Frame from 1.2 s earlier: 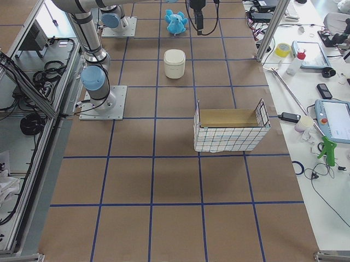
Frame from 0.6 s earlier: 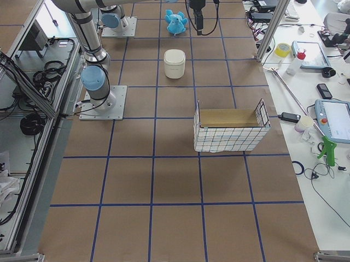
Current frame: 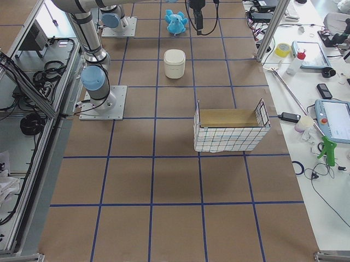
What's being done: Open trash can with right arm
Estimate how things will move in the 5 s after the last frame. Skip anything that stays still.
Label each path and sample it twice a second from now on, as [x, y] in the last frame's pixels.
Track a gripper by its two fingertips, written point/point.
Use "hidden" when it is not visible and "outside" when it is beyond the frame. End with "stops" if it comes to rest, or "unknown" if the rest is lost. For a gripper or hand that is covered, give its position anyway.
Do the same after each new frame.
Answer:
black robot gripper: [199, 35]/[199, 34] [199, 35]/[199, 34] [198, 34]/[198, 33] [196, 33]/[196, 32] [192, 34]/[192, 33] [184, 40]/[184, 39] [180, 49]/[180, 47] [177, 58]/[177, 57] [176, 60]/[176, 59] stops

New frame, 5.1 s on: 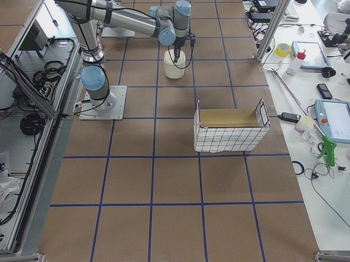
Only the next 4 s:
black robot gripper: [176, 62]/[176, 61] [179, 55]/[179, 54] [183, 48]/[183, 47] [187, 40]/[187, 39] [193, 32]/[193, 31] [196, 35]/[196, 34] [198, 38]/[198, 37] stops

